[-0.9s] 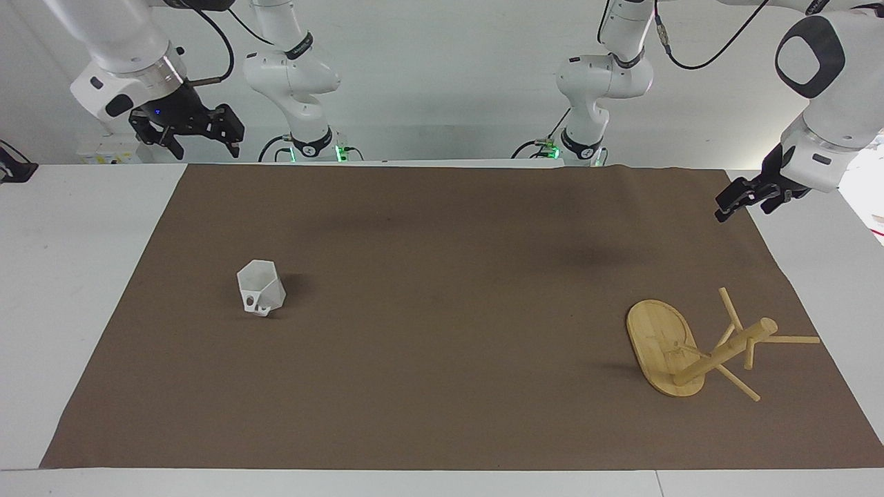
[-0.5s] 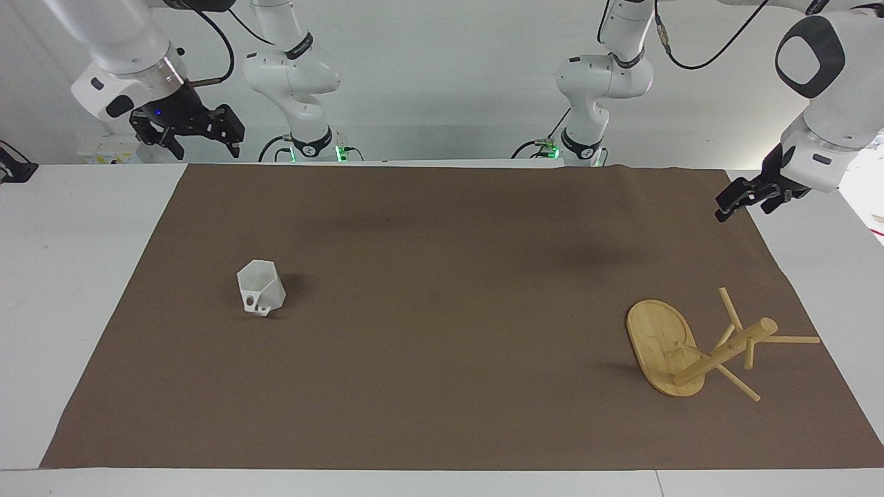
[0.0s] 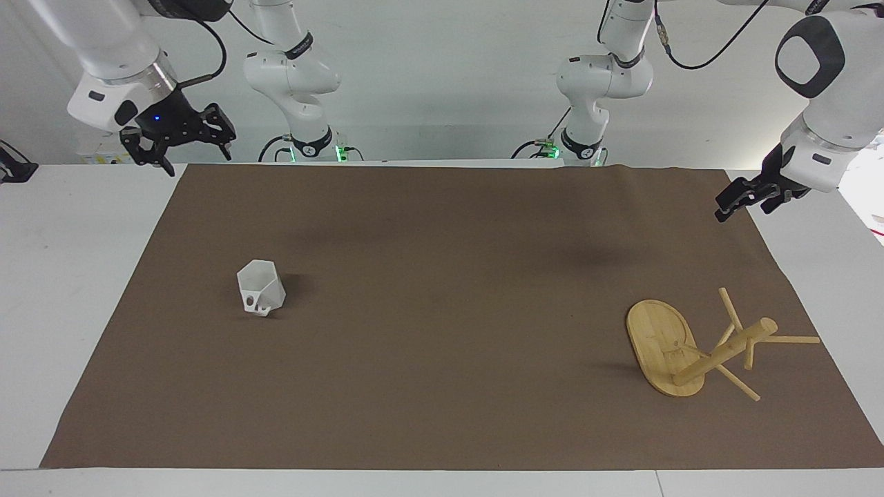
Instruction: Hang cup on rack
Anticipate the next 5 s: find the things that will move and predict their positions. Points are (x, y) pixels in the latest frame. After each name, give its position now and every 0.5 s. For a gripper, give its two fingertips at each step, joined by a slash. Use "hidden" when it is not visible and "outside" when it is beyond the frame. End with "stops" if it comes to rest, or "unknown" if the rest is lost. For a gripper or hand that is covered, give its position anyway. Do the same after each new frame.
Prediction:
white hexagonal cup: (261, 287) (261, 287) (261, 287) (261, 287) (261, 287) (261, 287) (268, 282) (297, 274) (405, 266) (467, 262) (480, 260)
robot's left gripper: (723, 218)/(766, 210) (723, 218)/(766, 210) (723, 218)/(766, 210) (723, 218)/(766, 210) (723, 218)/(766, 210) (723, 218)/(766, 210) (723, 218)/(766, 210) (717, 222)/(761, 215) (652, 227)/(697, 220) (503, 216)/(544, 206) (475, 250)/(509, 238)
robot's right gripper: (176, 170)/(228, 157) (151, 240)/(183, 203) (187, 293)/(200, 255) (234, 303)/(242, 268) (251, 302)/(258, 268) (262, 302)/(267, 268) (277, 297)/(281, 270) (308, 291)/(309, 262) (415, 285)/(411, 254) (472, 283)/(470, 252) (485, 275)/(483, 243)

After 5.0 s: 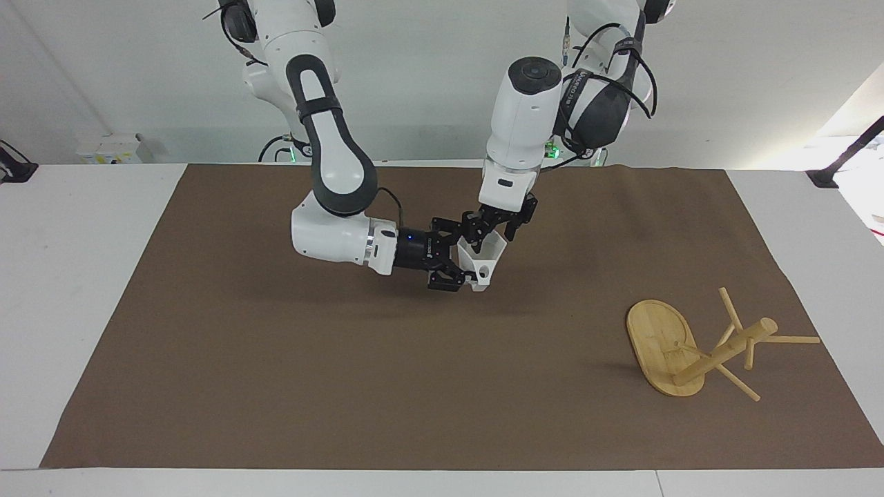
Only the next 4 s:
white hexagonal cup: (481, 260) (481, 260) (496, 274) (577, 333) (646, 337) (658, 336) (663, 335) (681, 371) (680, 355)
robot's left gripper: (475, 250)/(507, 239) (492, 251)/(493, 250) (504, 263)/(505, 262) (596, 326)/(597, 325) (652, 323)/(652, 322) (660, 323)/(661, 322) (663, 322)/(664, 321) (663, 317)/(664, 302) (638, 241)/(648, 216)
robot's right gripper: (485, 275)/(483, 243) (483, 277)/(482, 245) (453, 282)/(454, 243) (306, 284)/(312, 245) (219, 258)/(241, 218) (178, 228)/(218, 195) (180, 157)/(231, 145) (177, 155)/(227, 152) (172, 155)/(221, 154)

